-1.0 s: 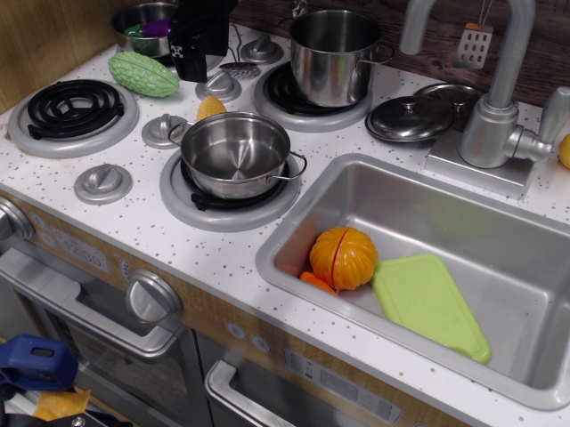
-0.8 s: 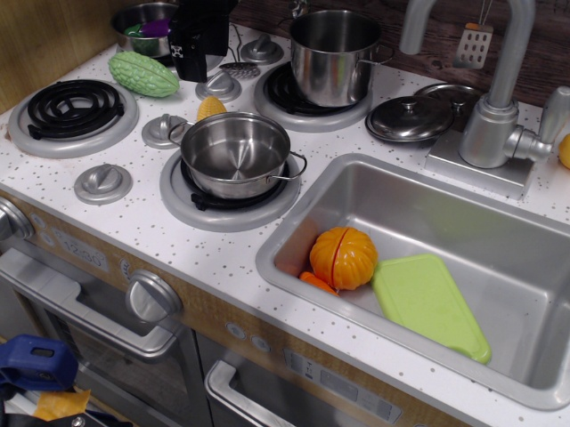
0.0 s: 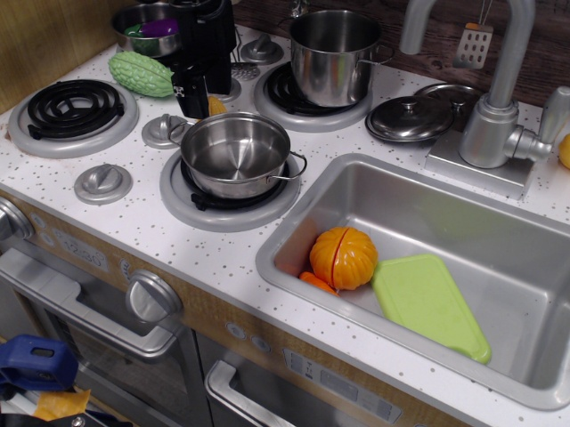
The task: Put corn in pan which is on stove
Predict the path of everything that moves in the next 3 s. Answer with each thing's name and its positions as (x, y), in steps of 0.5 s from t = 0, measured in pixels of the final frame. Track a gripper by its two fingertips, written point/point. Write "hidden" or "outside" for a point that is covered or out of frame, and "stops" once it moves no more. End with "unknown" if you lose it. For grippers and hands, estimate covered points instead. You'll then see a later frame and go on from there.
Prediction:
yellow toy corn: (212, 117) (212, 115) (206, 112) (199, 77) (190, 59) (202, 104) (217, 127)
black robot gripper: (198, 117)/(219, 93) (201, 117)/(216, 102) (194, 114)/(208, 101) (189, 77)/(205, 65) (181, 59)/(198, 45) (193, 105)/(208, 91) (210, 133)/(220, 115)

